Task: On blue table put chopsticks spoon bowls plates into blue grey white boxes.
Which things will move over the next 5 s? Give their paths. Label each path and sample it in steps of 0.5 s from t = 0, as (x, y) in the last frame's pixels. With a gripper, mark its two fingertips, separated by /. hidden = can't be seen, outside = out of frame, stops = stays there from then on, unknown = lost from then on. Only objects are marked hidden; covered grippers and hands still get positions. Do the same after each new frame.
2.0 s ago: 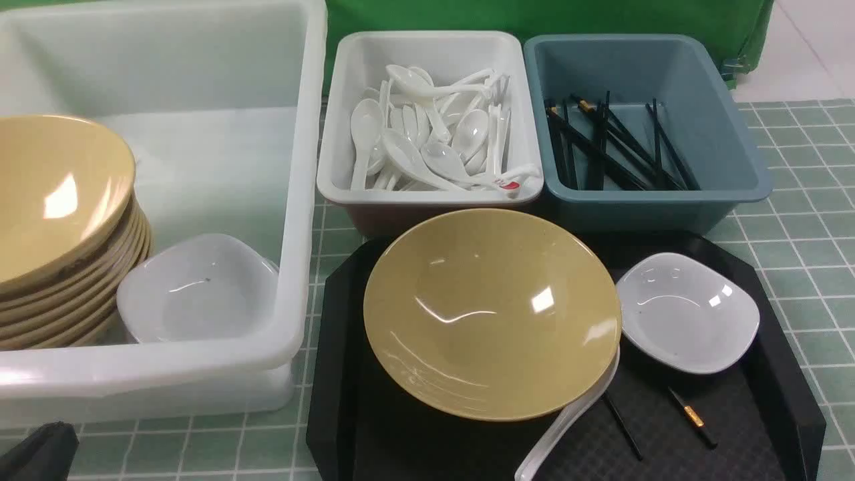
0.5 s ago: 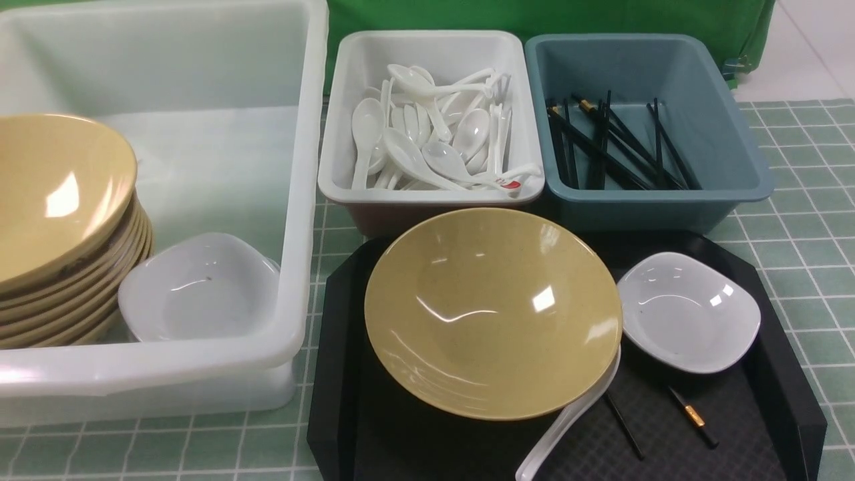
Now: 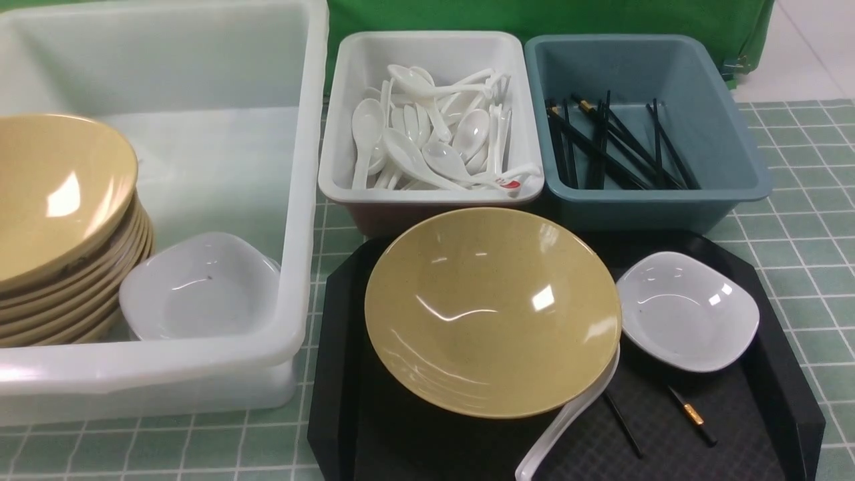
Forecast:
large tan bowl: (492, 314) (492, 314) (492, 314) (493, 315) (498, 292) (240, 165) (42, 132) (8, 186) stops
small white dish: (687, 311) (687, 311) (687, 311) (687, 311) (687, 311) (687, 311) (687, 311) (686, 311) (685, 312) (683, 312) (639, 326)
white soup spoon: (574, 401) (574, 401) (574, 401) (574, 401) (574, 401) (574, 401) (574, 401) (574, 401) (574, 401) (574, 401) (551, 404)
black chopstick with gold band: (586, 358) (586, 358) (586, 358) (586, 358) (586, 358) (586, 358) (586, 358) (586, 358) (586, 358) (586, 358) (567, 364)
black chopstick with gold band: (639, 351) (639, 351) (639, 351) (639, 351) (639, 351) (639, 351) (639, 351) (639, 351) (639, 351) (639, 351) (588, 370)
robot's left gripper: outside (256, 186)/(256, 187) (402, 236)/(406, 239) (381, 258)/(418, 291) (426, 268)/(430, 269) outside outside outside outside (139, 386)/(139, 386) (129, 349)/(129, 349)
robot's right gripper: outside outside (745, 419)/(749, 417) (718, 409)/(721, 407) (717, 409)/(721, 407) (717, 410)/(721, 407) (716, 410)/(720, 407) (714, 410)/(719, 407) (718, 362)/(751, 348) (669, 307)/(702, 296) (578, 337)/(620, 321)

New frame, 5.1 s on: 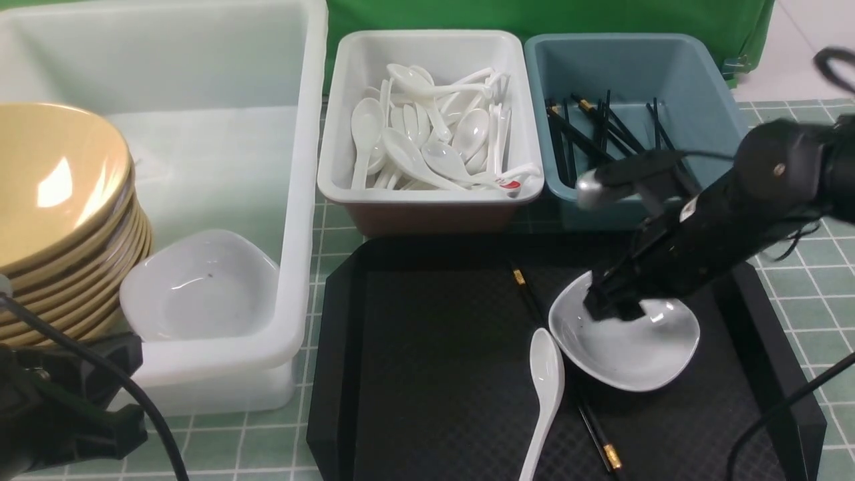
small white dish: (624, 330) (620, 330) (524, 174) (146, 251) (170, 280) (199, 290) stops
white soup spoon: (544, 405) (541, 405) (540, 402) (542, 402) (543, 402) (540, 402) (537, 403) (508, 343) (429, 96) (418, 114) (421, 116)
robot's left gripper: (129, 348)/(129, 348) (102, 339)/(102, 340) outside outside outside outside outside outside outside stops
robot's right gripper: (592, 316)/(638, 295) (628, 323)/(660, 313) (566, 141)/(573, 139) (207, 217)/(219, 207) (232, 223)/(277, 185) (467, 249)/(503, 228) (523, 379)/(566, 365) (501, 361)/(507, 358) (423, 24)/(434, 19) (504, 211)/(540, 194) (545, 382)/(563, 365)

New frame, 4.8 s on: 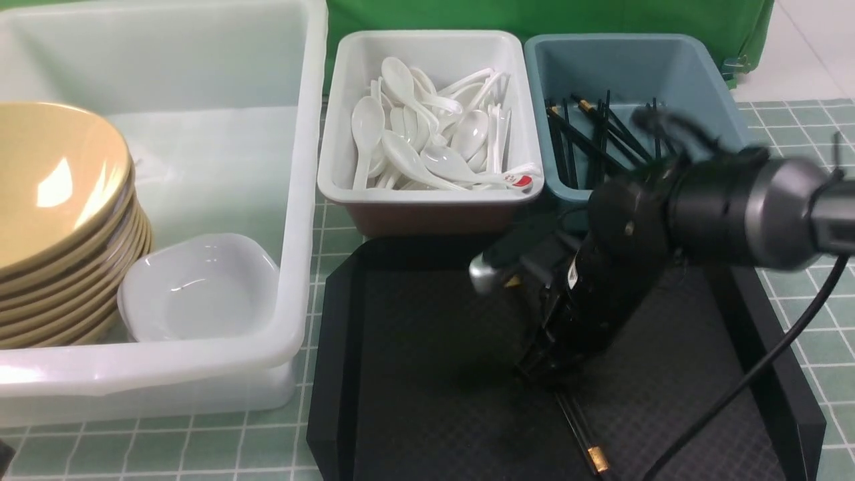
black chopstick with gold band: (550, 371) (541, 363) (540, 361) (540, 361) (540, 361) (540, 361) (540, 361) (559, 334) (569, 323) (570, 324) (581, 268)
black chopstick with gold band: (561, 379) (557, 386) (546, 394) (544, 395) (586, 200) (615, 68) (664, 145) (671, 152) stops
robot's right gripper: (539, 382)/(568, 357) (541, 368)/(549, 359) (594, 137)/(598, 134) (551, 417)/(571, 394) (523, 374)/(528, 368) outside (577, 225)/(606, 216) (503, 364)/(515, 350) (512, 239)/(514, 236) (555, 334)/(574, 320) (535, 270)/(539, 265)

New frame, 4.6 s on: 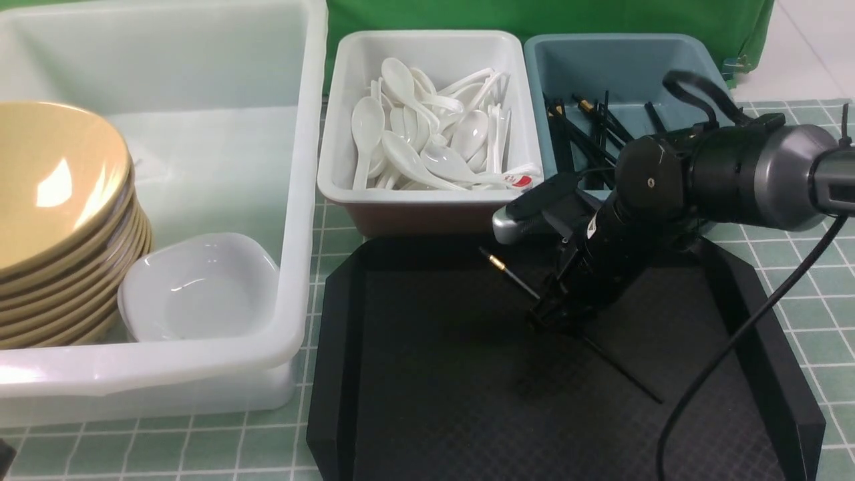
black chopstick with gold band: (570, 325) (583, 254) (596, 183) (601, 155) stops
robot's left gripper: outside outside outside outside outside outside outside outside outside (28, 393)/(29, 393) (67, 433)/(68, 433)
robot's right gripper: (551, 332)/(567, 320) (547, 141)/(552, 136) (581, 27)/(595, 22) (638, 9)/(652, 3) (745, 269)/(749, 266) (802, 401)/(806, 399) outside outside stops

